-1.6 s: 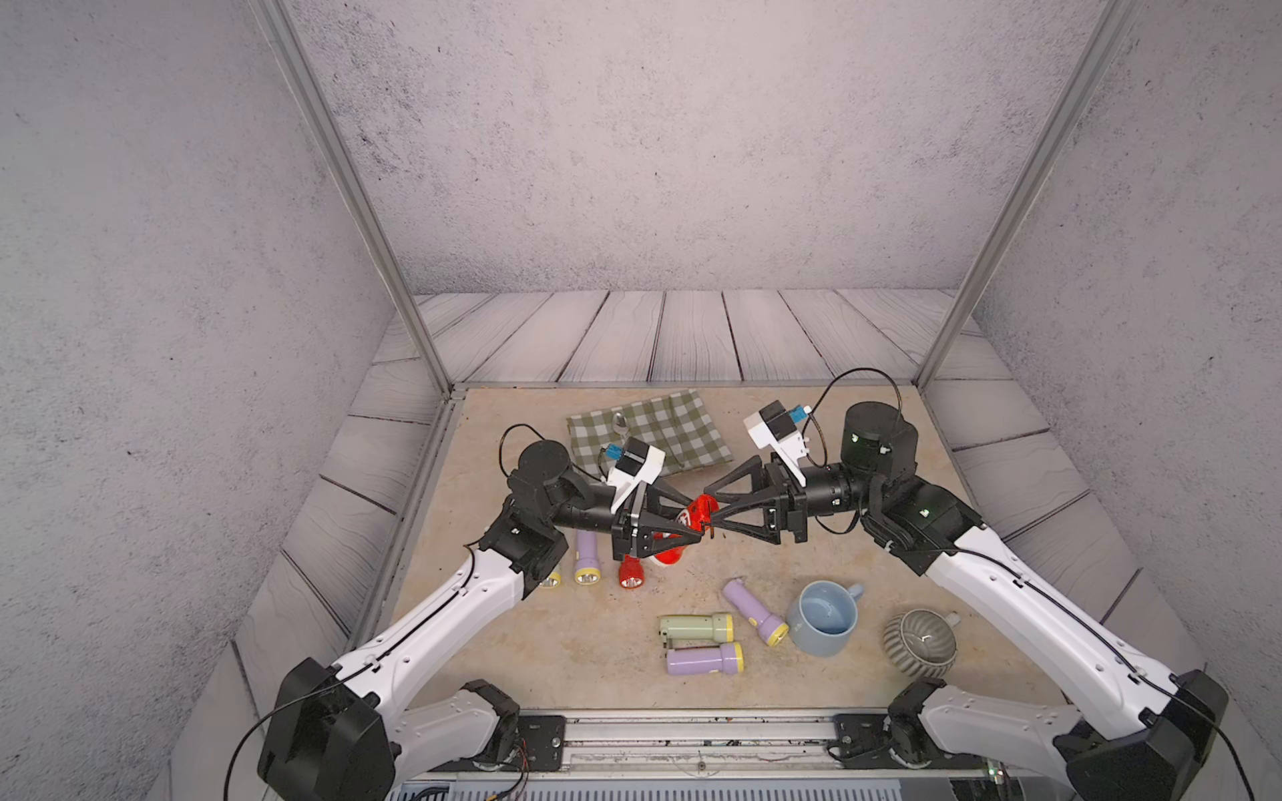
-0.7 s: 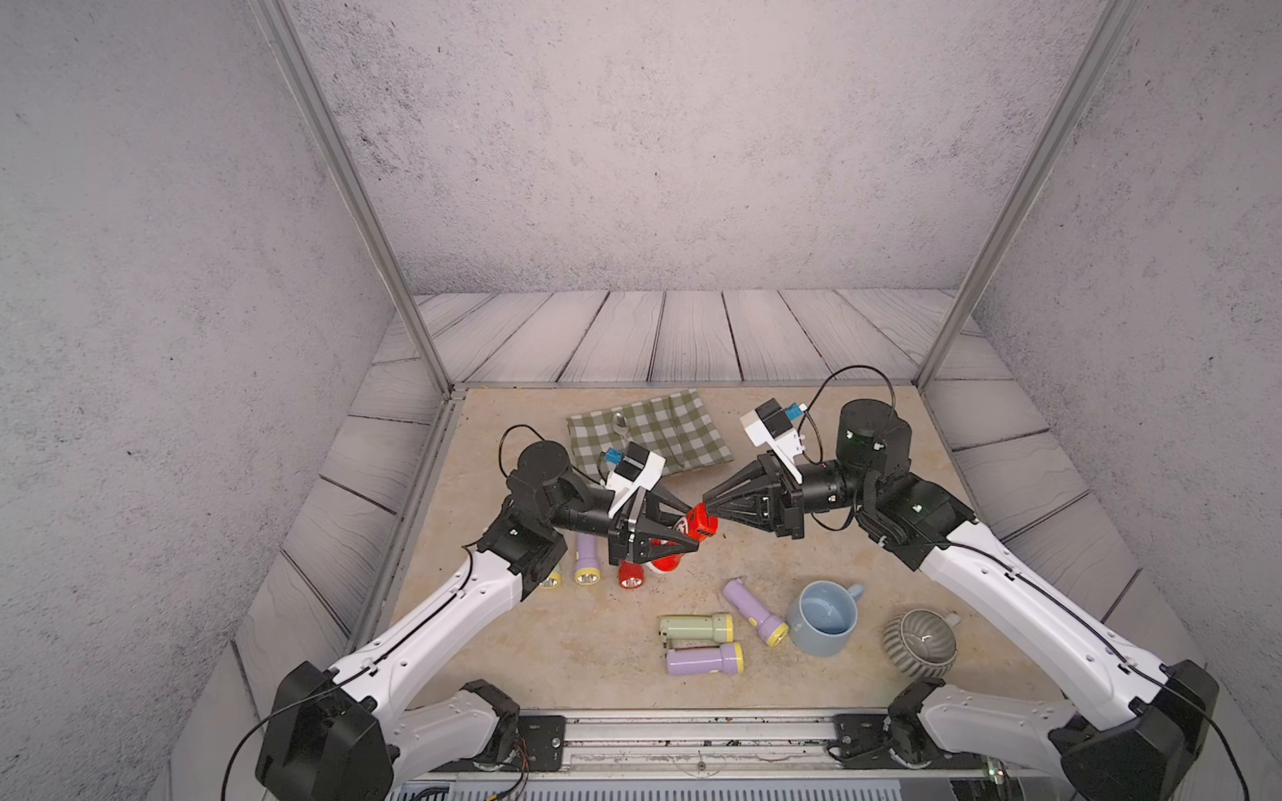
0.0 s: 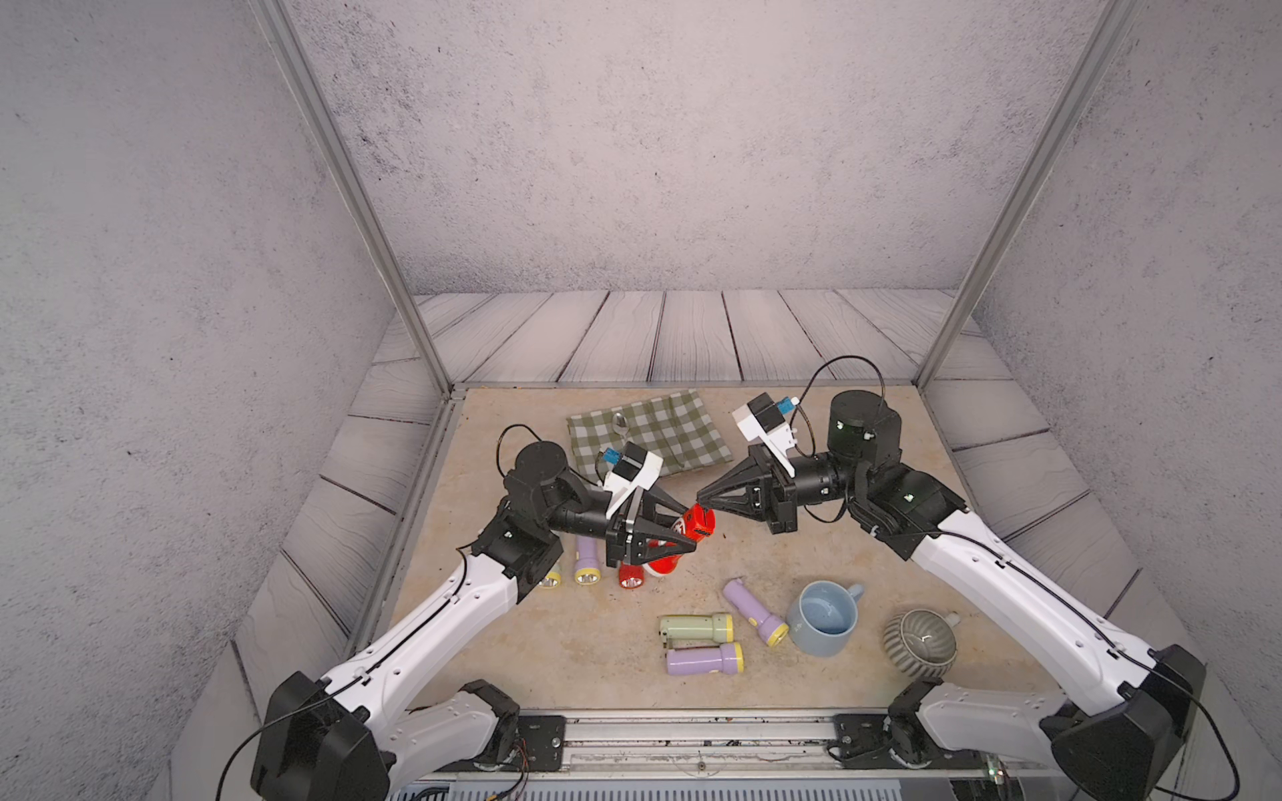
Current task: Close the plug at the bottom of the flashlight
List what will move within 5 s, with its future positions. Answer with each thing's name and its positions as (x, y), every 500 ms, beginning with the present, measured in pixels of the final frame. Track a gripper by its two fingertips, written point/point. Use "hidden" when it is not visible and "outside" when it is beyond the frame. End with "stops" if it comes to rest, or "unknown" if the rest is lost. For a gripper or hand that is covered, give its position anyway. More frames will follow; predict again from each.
red flashlight with white rim: (681, 539) (670, 513) (659, 487) (661, 509) (662, 532) (662, 544) stops
robot's left gripper: (700, 521)/(696, 543) (699, 507)/(698, 530) (665, 466)/(679, 475) (629, 489)/(647, 488) (651, 516)/(670, 514) (656, 537)/(675, 535) (655, 541)/(673, 539) (655, 543)/(673, 540) (652, 544)/(682, 539) (632, 506)/(668, 501) (579, 510)/(617, 505)
robot's right gripper: (697, 502)/(697, 501) (705, 470)/(705, 469) (748, 478)/(749, 477) (754, 495)/(755, 494) (755, 495)/(756, 494) (757, 494)/(759, 493) (757, 494)/(761, 492) (757, 494)/(761, 492) (756, 494)/(760, 493) (754, 498)/(760, 495) (724, 592)/(736, 579)

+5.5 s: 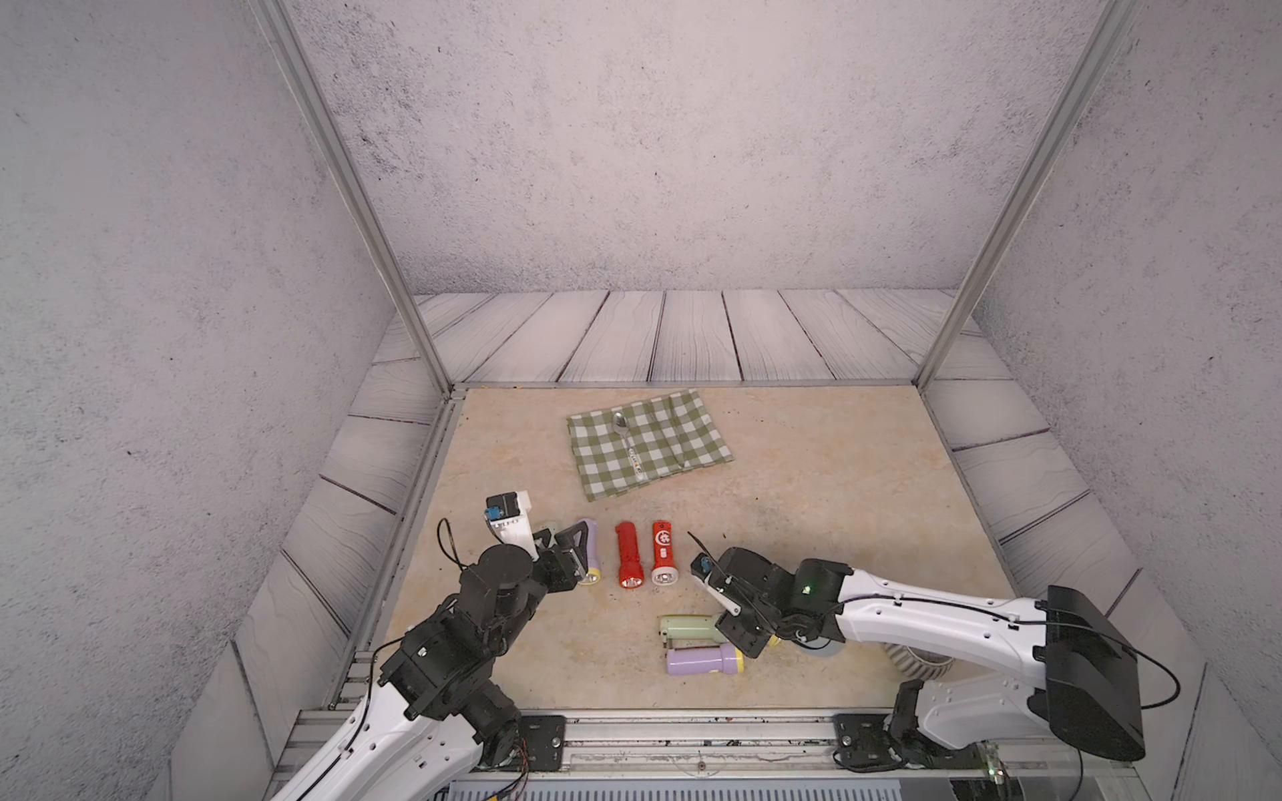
pale green flashlight: (697, 627) (697, 627) (696, 625) (694, 618) (695, 608) (697, 585) (697, 566) (695, 554) (692, 539) (689, 529) (685, 525)
robot's left gripper: (549, 533)/(585, 527) (539, 540)/(575, 532) (530, 544)/(566, 535) (529, 546)/(566, 536) (529, 546)/(565, 536) (538, 540)/(573, 533) (577, 531)/(611, 537) (600, 528)/(632, 543) (629, 515)/(656, 532) (661, 507)/(678, 524) (683, 504)/(690, 512)
robot's right gripper: (725, 630)/(742, 607) (709, 624)/(726, 597) (698, 632)/(713, 604) (692, 631)/(704, 607) (690, 620)/(699, 602) (692, 591)/(704, 573) (688, 574)/(701, 556) (681, 566)/(695, 548) (678, 549)/(693, 531) (674, 545)/(688, 526) (673, 540)/(688, 521)

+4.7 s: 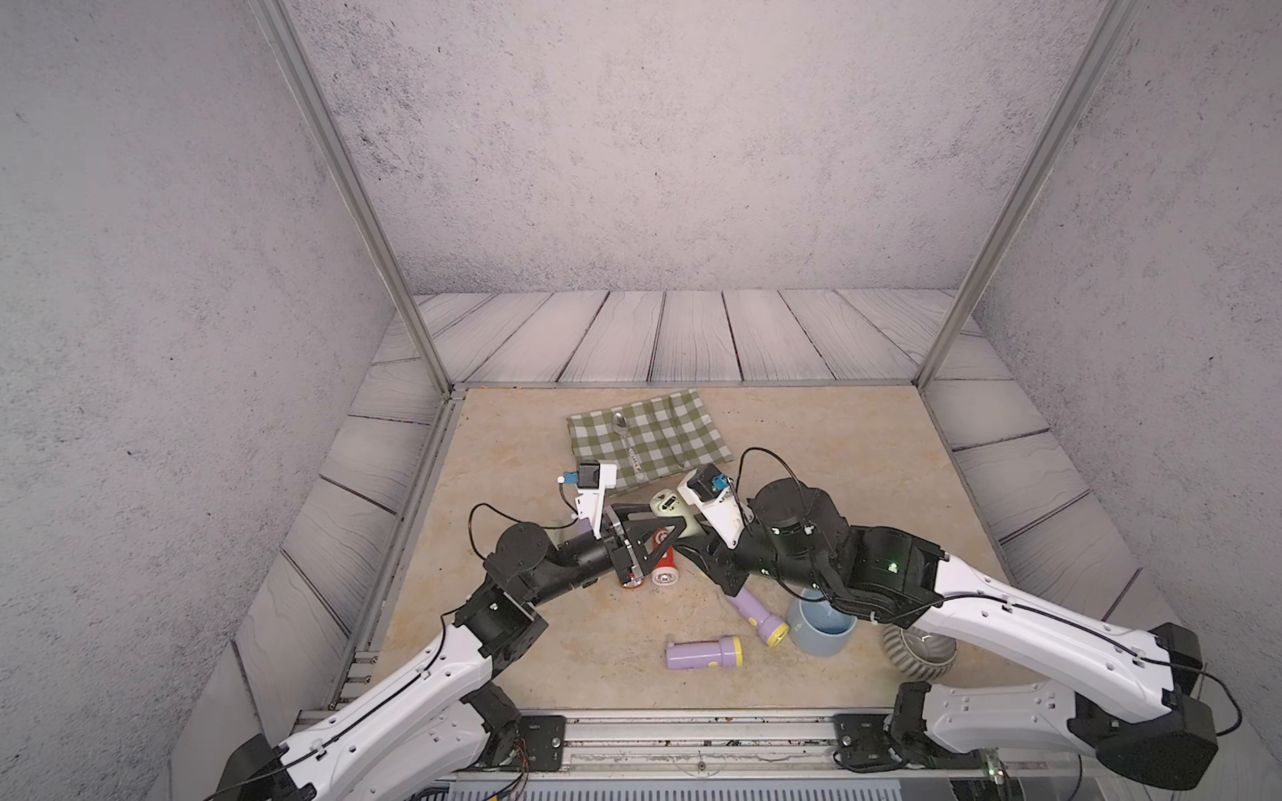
pale green flashlight: (687, 527) (684, 524) (679, 530) (673, 542) (666, 554) (666, 558) stops
robot's left gripper: (671, 508)/(684, 520) (683, 502)/(691, 510) (661, 501)/(673, 515) (651, 501)/(663, 519) (673, 530)/(675, 553) (677, 531)/(678, 554) (677, 533)/(677, 556) stops
robot's right gripper: (673, 544)/(687, 525) (673, 536)/(688, 518) (657, 560)/(684, 522) (696, 584)/(717, 539) (711, 510)/(733, 474) (682, 518)/(693, 487) (665, 539)/(670, 507) (659, 538)/(662, 514) (658, 535)/(660, 517) (656, 534)/(656, 523) (654, 533)/(654, 532)

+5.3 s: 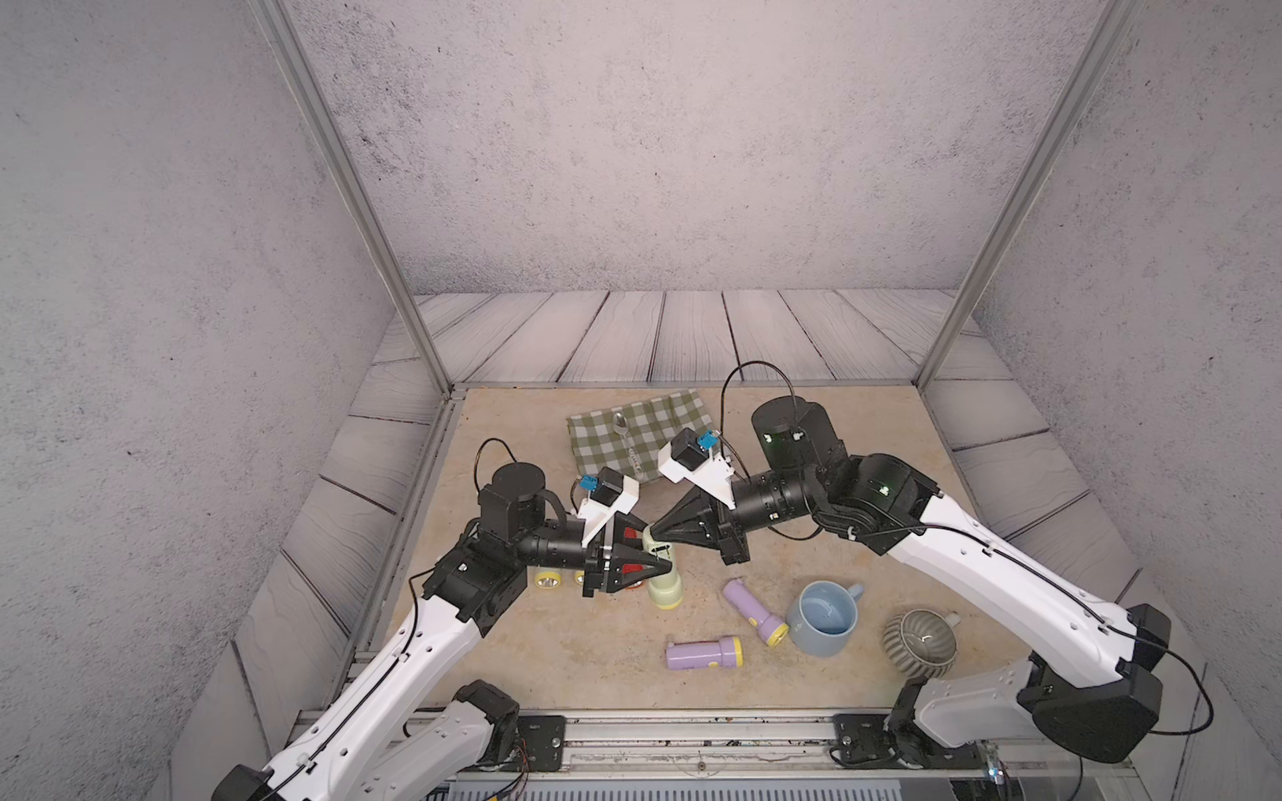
robot's right gripper: (654, 534)/(654, 532) (652, 541)/(652, 512) (654, 544)/(655, 514) (654, 544)/(653, 534) (655, 546)/(654, 519) (667, 555)/(667, 509) (650, 540)/(653, 498) stops

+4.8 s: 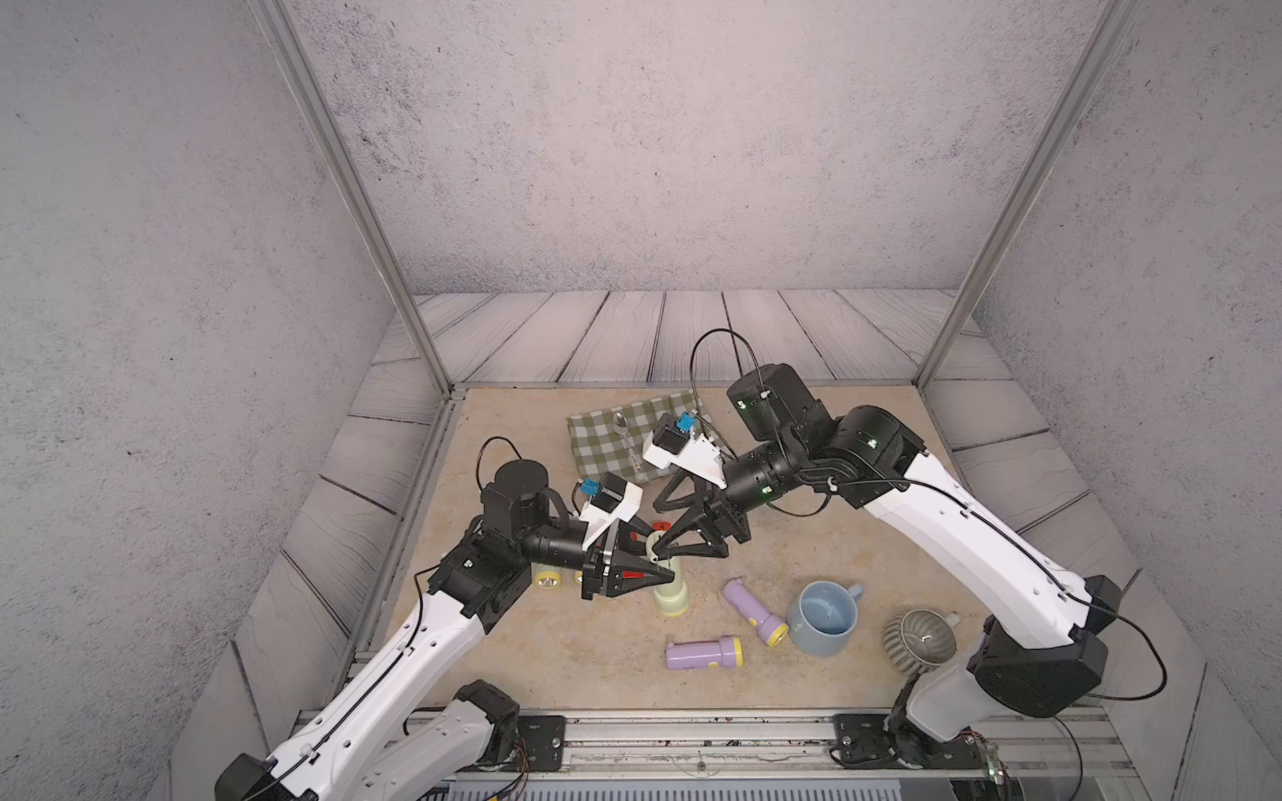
pale green flashlight: (667, 575) (667, 575) (667, 575) (667, 575) (667, 574) (668, 570) (671, 557) (669, 537) stops
robot's left gripper: (677, 549)/(674, 575) (678, 549)/(674, 574) (677, 549)/(674, 574) (677, 549)/(674, 574) (678, 550)/(674, 575) (678, 549)/(675, 574) (681, 532)/(679, 556) (677, 512)/(675, 534) stops
robot's right gripper: (656, 551)/(656, 510) (656, 554)/(657, 514) (655, 553)/(655, 520) (655, 552)/(655, 523) (654, 555)/(655, 514) (657, 546)/(657, 506) (656, 528)/(659, 494) (650, 509)/(654, 478) stops

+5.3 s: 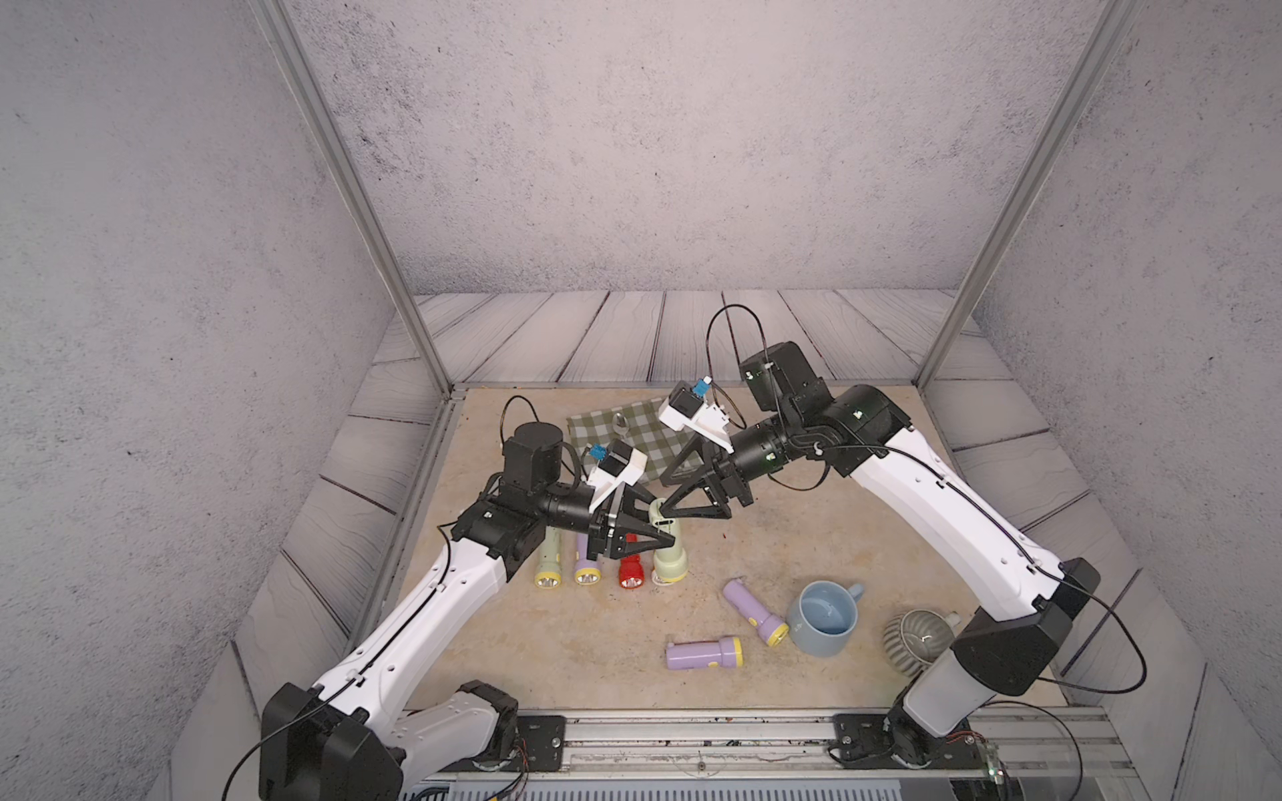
pale green flashlight: (667, 541) (667, 541) (667, 541) (666, 541) (663, 537) (656, 526) (651, 507) (647, 483) (659, 471) (685, 506) (701, 527)
robot's left gripper: (677, 517)/(674, 539) (678, 517)/(674, 539) (677, 516)/(674, 538) (675, 515)/(673, 536) (673, 516)/(673, 537) (669, 505)/(670, 528) (653, 485)/(661, 509) (647, 460)/(660, 476) (651, 454)/(671, 457) (691, 511)/(710, 511) (705, 505)/(723, 502)
robot's right gripper: (661, 512)/(661, 482) (662, 514)/(662, 484) (659, 512)/(660, 488) (657, 507)/(658, 495) (656, 497)/(656, 494) (673, 464)/(676, 461) (678, 455)/(685, 441) (702, 453)/(720, 437) (762, 479)/(790, 469) (784, 499)/(815, 490) (754, 516)/(795, 500)

